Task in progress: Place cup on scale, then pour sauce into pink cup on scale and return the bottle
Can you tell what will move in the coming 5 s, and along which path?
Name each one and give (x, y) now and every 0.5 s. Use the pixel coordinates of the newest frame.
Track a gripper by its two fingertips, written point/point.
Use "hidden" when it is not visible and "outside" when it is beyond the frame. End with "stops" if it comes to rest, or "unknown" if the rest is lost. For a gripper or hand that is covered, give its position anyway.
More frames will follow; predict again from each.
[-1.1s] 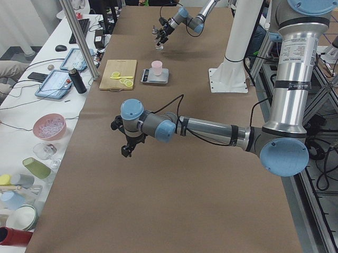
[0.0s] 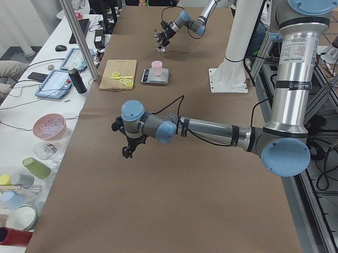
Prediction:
robot's right gripper: (158, 47)/(156, 43) (158, 49)/(156, 44) (159, 49)/(157, 45) (159, 49)/(157, 44) (161, 48)/(158, 43) (163, 46)/(160, 41) (163, 45)/(160, 41) (164, 45)/(162, 40) (167, 44)/(164, 39) (169, 40)/(166, 36) (166, 35)/(164, 31)

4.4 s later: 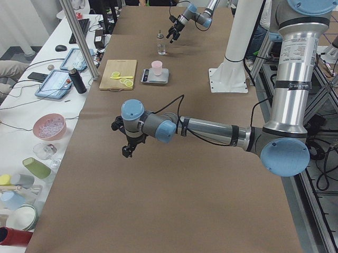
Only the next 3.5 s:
robot's left gripper: (130, 156)/(143, 143) (130, 157)/(142, 144) (128, 167)/(140, 154) (128, 177)/(140, 161) (132, 180)/(142, 163) (135, 190)/(144, 171) (143, 197)/(150, 178) (144, 199)/(151, 179)
robot's right gripper: (170, 42)/(166, 37) (167, 36)/(164, 32) (163, 32)/(161, 28) (159, 24)/(159, 22) (158, 18)/(158, 15) (160, 16)/(160, 12) (162, 11)/(162, 7) (165, 5)/(166, 1)

